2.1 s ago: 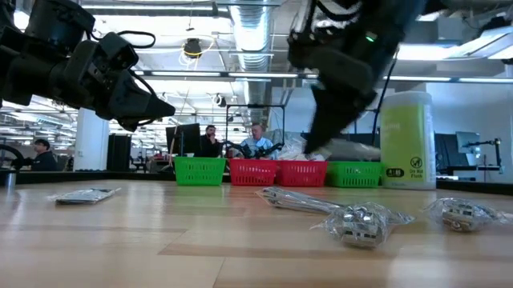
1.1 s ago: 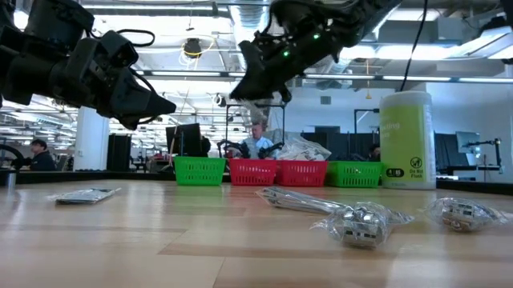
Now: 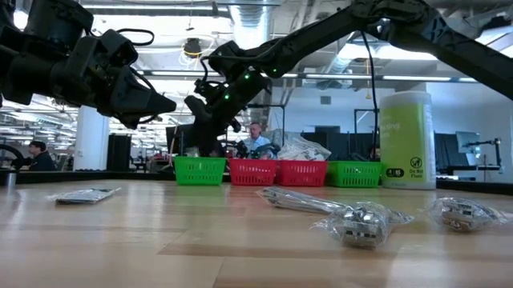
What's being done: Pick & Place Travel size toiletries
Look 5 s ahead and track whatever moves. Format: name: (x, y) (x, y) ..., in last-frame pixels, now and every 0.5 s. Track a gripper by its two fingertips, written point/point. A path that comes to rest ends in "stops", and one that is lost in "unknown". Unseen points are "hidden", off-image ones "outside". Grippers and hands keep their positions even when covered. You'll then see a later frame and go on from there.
long clear toiletry packet: (302, 201) (302, 201) (302, 201) (302, 201) (302, 201) (302, 201) (303, 201) (304, 201) (307, 200) (309, 199) (281, 147)
robot's left gripper: (175, 108)/(174, 107) (174, 108)/(174, 108) (167, 106)/(166, 106) (169, 85)/(169, 85) (210, 106)/(210, 106) (251, 148)/(240, 145) (272, 179)/(259, 176) (278, 195)/(267, 196) (278, 207)/(266, 210) (274, 206)/(272, 206) (258, 147)/(256, 147)
robot's right gripper: (188, 139)/(193, 141) (187, 127)/(192, 130) (197, 122)/(200, 124) (236, 88)/(238, 92) (297, 72)/(298, 77) (323, 74)/(322, 80) (323, 70)/(323, 76) (323, 72)/(323, 78) (324, 73)/(323, 78) stops

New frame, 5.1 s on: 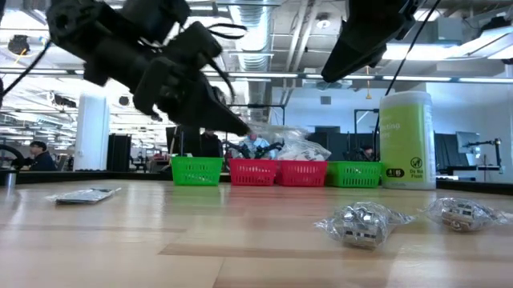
long clear toiletry packet: (273, 134) (243, 143) (212, 152) (181, 161) stops
plastic-wrapped razor: (362, 224) (362, 224) (362, 224) (362, 224) (362, 224) (362, 224) (360, 223) (357, 223) (354, 222) (334, 208) (348, 194)
robot's left gripper: (247, 134)/(246, 134) (199, 124)/(200, 123) (180, 137)/(182, 137) (179, 138)/(184, 138) (185, 127)/(190, 126) (206, 105)/(209, 101) (210, 93)/(211, 88) stops
robot's right gripper: (325, 75)/(324, 81) (320, 75)/(320, 80) (320, 75)/(319, 80) (320, 75)/(319, 80) (335, 86)/(332, 91) (389, 151)/(372, 158) (415, 157)/(359, 174) (420, 183)/(343, 180) (387, 242)/(322, 223) (364, 252)/(344, 247) (361, 214)/(359, 214)

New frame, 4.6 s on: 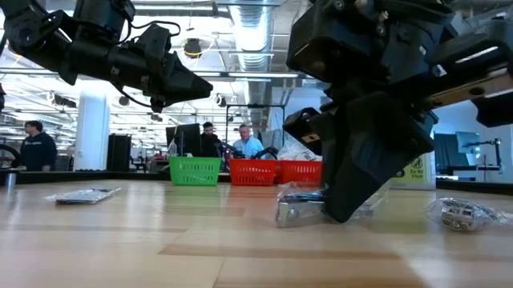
plastic-wrapped razor: (329, 204) (353, 192) (281, 135) (248, 109) (232, 83) (224, 82) (223, 81) (223, 81) (221, 79) stops
robot's left gripper: (209, 93)/(211, 88) (210, 91)/(211, 85) (211, 85)/(212, 79) (212, 79)/(211, 73) (212, 76)/(211, 69) (212, 68)/(210, 61) (213, 73)/(212, 66) (213, 76)/(211, 69) (211, 85)/(211, 81) (212, 77)/(210, 72) (212, 76)/(211, 73)
robot's right gripper: (356, 249)/(350, 247) (352, 199)/(351, 199) (283, 140)/(282, 140) (250, 111)/(250, 111) (234, 90)/(234, 90) (228, 86)/(228, 86) (224, 81)/(224, 81) (223, 79)/(223, 79) (218, 72)/(218, 72) (221, 77)/(221, 77) (218, 78)/(218, 78)

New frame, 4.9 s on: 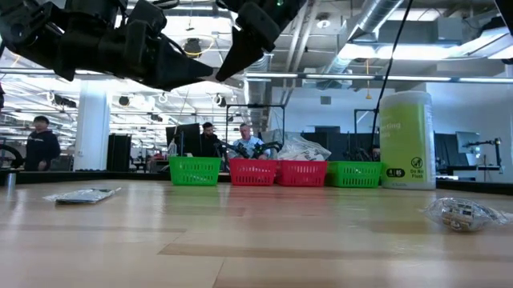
plastic-wrapped razor: (220, 78) (218, 83) (211, 103) (202, 127) (198, 142) hidden hidden hidden hidden hidden hidden
robot's left gripper: (212, 76)/(211, 72) (211, 79)/(211, 78) (203, 100)/(204, 100) (191, 122)/(192, 122) (186, 140)/(190, 141) (192, 126)/(198, 125) (214, 103)/(217, 100) (218, 94)/(220, 89) stops
robot's right gripper: (218, 78)/(218, 78) (217, 77)/(217, 77) (215, 68)/(217, 71) (211, 43)/(212, 48) (261, 85)/(261, 89) (294, 103)/(292, 105) (389, 163)/(377, 161) (484, 157)/(450, 159) (505, 174)/(444, 173) (499, 202)/(423, 193) (505, 246)/(433, 226)

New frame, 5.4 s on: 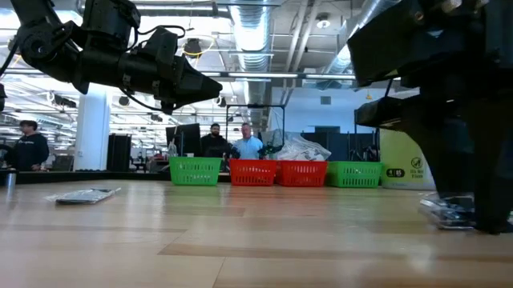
plastic-wrapped razor: (467, 214) (423, 178) (335, 126) (282, 98) (252, 82) (241, 80) (220, 70) (224, 74) (229, 78) stops
robot's left gripper: (218, 93)/(220, 88) (218, 93)/(220, 88) (219, 91)/(221, 85) (220, 80)/(217, 74) (220, 79)/(217, 73) (220, 78)/(217, 73) (221, 77)/(219, 73) (221, 77)/(219, 73) (221, 72)/(219, 68) stops
robot's right gripper: (480, 242)/(460, 236) (415, 192)/(406, 190) (328, 136)/(324, 136) (274, 104)/(274, 104) (246, 86)/(246, 86) (233, 82)/(233, 82) (215, 72)/(216, 72) (218, 74)/(218, 75) (221, 78)/(222, 79) (220, 79)/(221, 80) (222, 85)/(224, 87)

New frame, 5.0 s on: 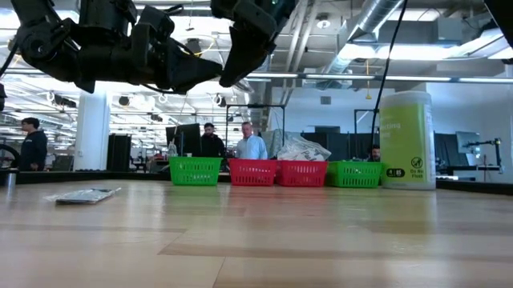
plastic-wrapped razor: (230, 78) (231, 98) (216, 121) (200, 138) (186, 150) hidden hidden hidden hidden hidden hidden
robot's left gripper: (221, 70)/(221, 69) (220, 88)/(220, 87) (211, 104)/(212, 103) (192, 128)/(194, 128) (187, 129)/(194, 130) (186, 128)/(195, 129) (201, 123)/(202, 119) (154, 151)/(146, 144) (133, 182)/(124, 178) (119, 196)/(110, 192) (105, 203)/(99, 202)
robot's right gripper: (222, 85)/(224, 87) (243, 100)/(245, 102) (266, 107)/(266, 109) (267, 104)/(266, 106) (263, 103)/(262, 105) (261, 102)/(260, 104) (260, 98)/(259, 100) (256, 94)/(254, 97) (250, 93)/(250, 96) stops

